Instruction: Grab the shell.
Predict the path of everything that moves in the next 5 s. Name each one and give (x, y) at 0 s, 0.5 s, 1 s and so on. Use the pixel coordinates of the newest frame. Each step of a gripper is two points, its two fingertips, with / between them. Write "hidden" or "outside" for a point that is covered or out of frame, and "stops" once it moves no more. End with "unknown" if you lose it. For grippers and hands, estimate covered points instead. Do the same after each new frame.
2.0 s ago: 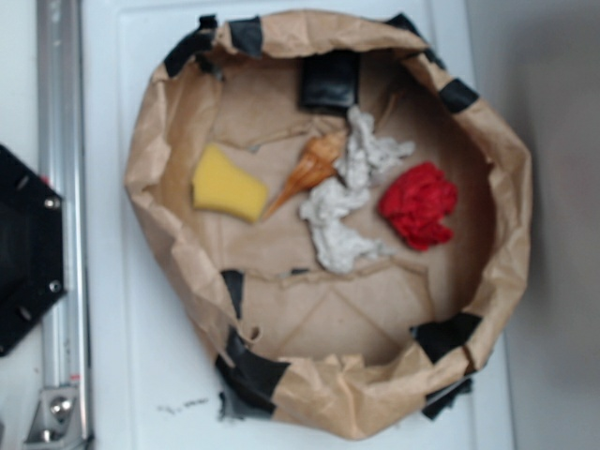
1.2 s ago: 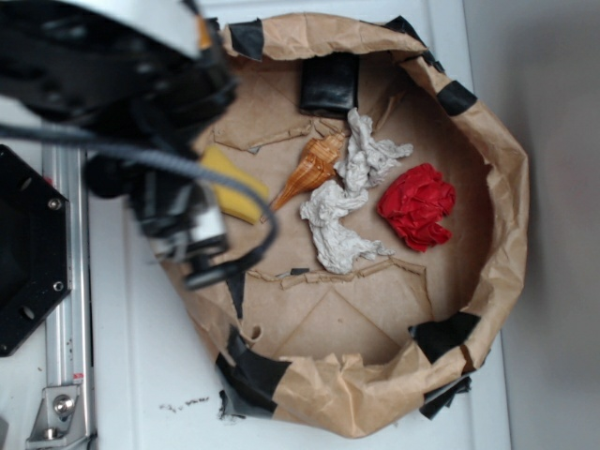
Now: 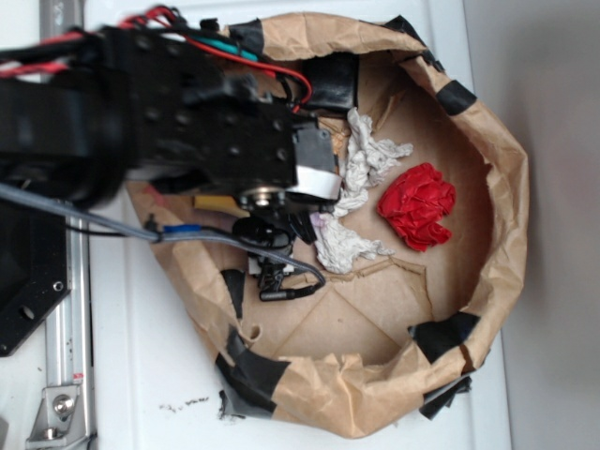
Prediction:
orange spiral seashell: (308, 170) hidden hidden hidden hidden (277, 178) hidden hidden (259, 148) (255, 154) (244, 165)
yellow sponge: (228, 187) (227, 186) (220, 186) (225, 186) hidden (227, 186) (227, 186) (227, 186) (227, 186) (223, 187) (215, 187)
crumpled white paper: (351, 194) (360, 194) (367, 194) hidden hidden (358, 194) stops
black robot gripper: (275, 251)/(279, 161) (310, 218)/(310, 143) (311, 192)/(313, 155) (322, 241)/(322, 204) (315, 264)/(314, 229) (270, 224)/(285, 160) (242, 214)/(262, 129) (271, 204)/(284, 121) (288, 202)/(297, 120) (282, 202)/(291, 122) (264, 210)/(276, 131)

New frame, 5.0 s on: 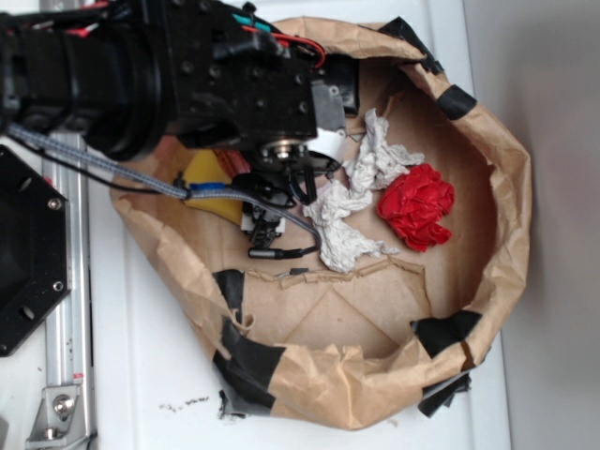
orange spiral seashell: (244, 165) (242, 158) (235, 141) (250, 156) (264, 172) (272, 167) (270, 170) (268, 174) hidden hidden hidden
yellow sponge: (215, 187) (212, 185) (203, 176) (197, 180) (190, 185) (198, 185) (202, 184) (216, 210) (214, 209) (214, 208) (213, 203)
black robot gripper: (264, 210)/(276, 131) (264, 197)/(274, 128) (262, 165)/(270, 131) (251, 168)/(249, 116) (240, 171)/(229, 101) (249, 183)/(231, 110) (255, 188)/(232, 116) (281, 188)/(247, 134) (280, 184)/(257, 145) (278, 182)/(261, 151) (304, 187)/(293, 149)

